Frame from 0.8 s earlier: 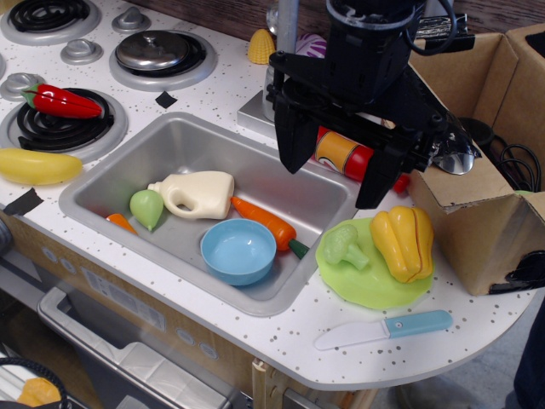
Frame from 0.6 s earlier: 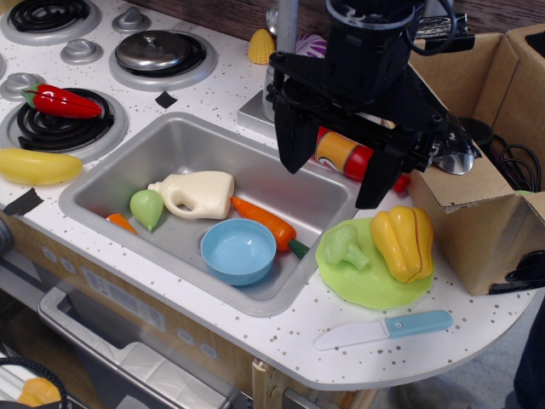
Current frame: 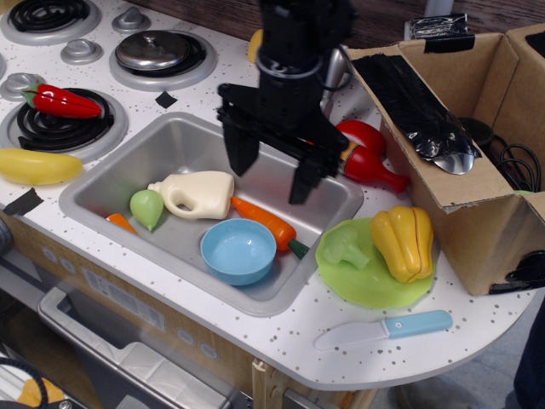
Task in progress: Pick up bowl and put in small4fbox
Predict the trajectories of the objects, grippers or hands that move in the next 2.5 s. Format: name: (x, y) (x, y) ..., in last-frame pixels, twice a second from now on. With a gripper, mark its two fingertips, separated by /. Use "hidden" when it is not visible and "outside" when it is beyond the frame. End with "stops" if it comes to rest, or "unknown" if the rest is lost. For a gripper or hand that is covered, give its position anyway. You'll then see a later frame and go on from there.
light blue bowl: (238, 251) (238, 251) (238, 251) (238, 251) (235, 250) (240, 187)
black robot gripper: (240, 175)/(296, 204) (205, 202)/(253, 224) (191, 226)/(231, 247) (192, 244)/(216, 259) (199, 245)/(211, 248) (206, 180)/(213, 177)

